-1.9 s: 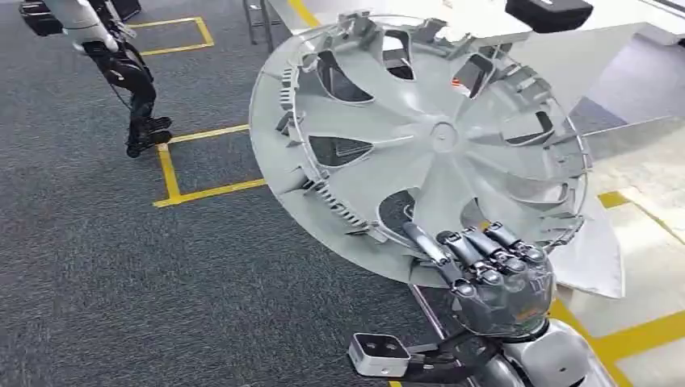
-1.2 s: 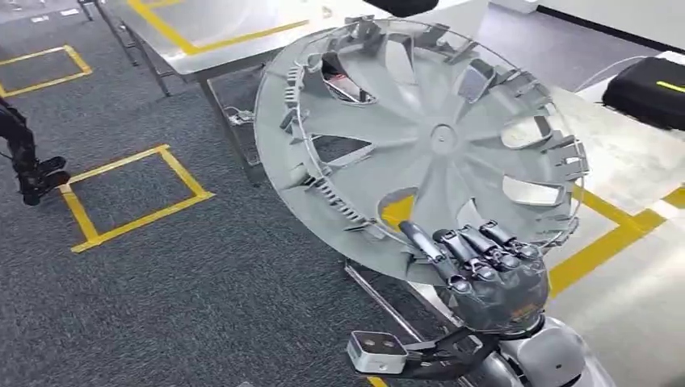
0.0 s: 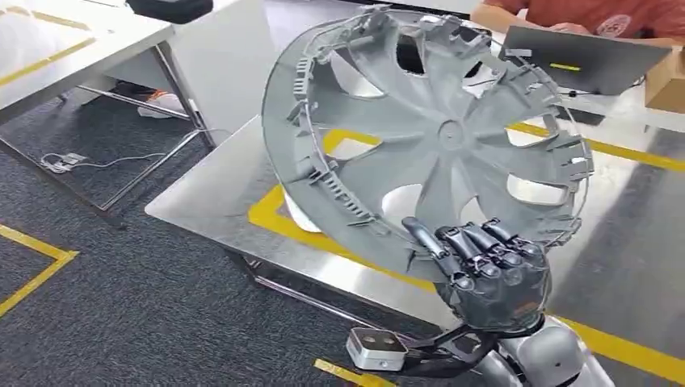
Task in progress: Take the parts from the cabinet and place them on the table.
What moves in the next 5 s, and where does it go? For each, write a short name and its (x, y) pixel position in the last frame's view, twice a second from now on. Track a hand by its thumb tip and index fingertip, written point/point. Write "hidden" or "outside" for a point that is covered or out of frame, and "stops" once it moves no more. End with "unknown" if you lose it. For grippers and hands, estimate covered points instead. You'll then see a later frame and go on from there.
grey plastic hubcap: (427, 146) (429, 148) (431, 146) (428, 145) (421, 152) (422, 161) (444, 171) (436, 193) (431, 208) (427, 206) (417, 207)
right robot hand: (412, 250)/(407, 221) (416, 252)/(410, 222) (416, 250)/(411, 221) (416, 252)/(410, 223) (411, 257)/(404, 227) (409, 256)/(403, 227) (419, 245)/(415, 217) (413, 253)/(405, 227) (407, 259)/(397, 235) (402, 258)/(392, 233) (390, 263)/(382, 216)

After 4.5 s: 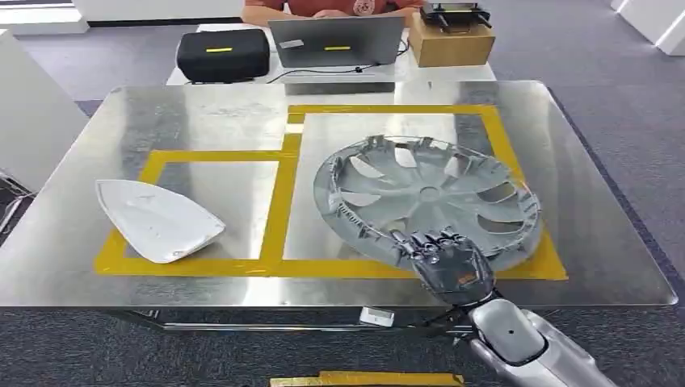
grey plastic hubcap: (427, 206) (417, 207) (398, 226) (398, 226) (395, 225) (377, 221) (362, 213) (356, 186) (345, 167) (339, 148) (339, 126)
right robot hand: (402, 258)/(392, 233) (390, 263)/(382, 216) (383, 282)/(386, 215) (377, 306)/(409, 231) (376, 315)/(417, 237) (375, 316)/(417, 239) (375, 317)/(418, 240) (377, 313)/(421, 234) (387, 306)/(436, 225) outside outside

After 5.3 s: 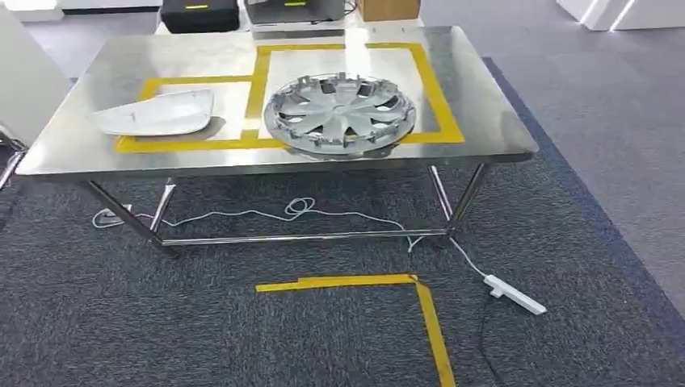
grey plastic hubcap: (339, 113) (335, 99) (342, 80) (334, 68) (336, 58) (343, 47) (343, 35) (342, 24) (340, 24) (343, 23) (365, 21)

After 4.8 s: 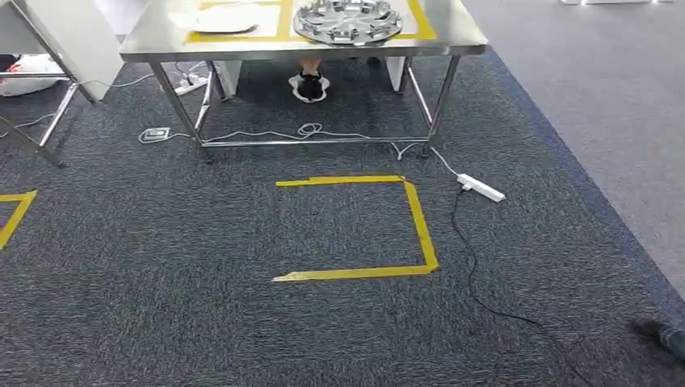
grey plastic hubcap: (348, 21) (390, 19) (480, 28) (571, 36) (655, 58) hidden hidden hidden hidden hidden hidden

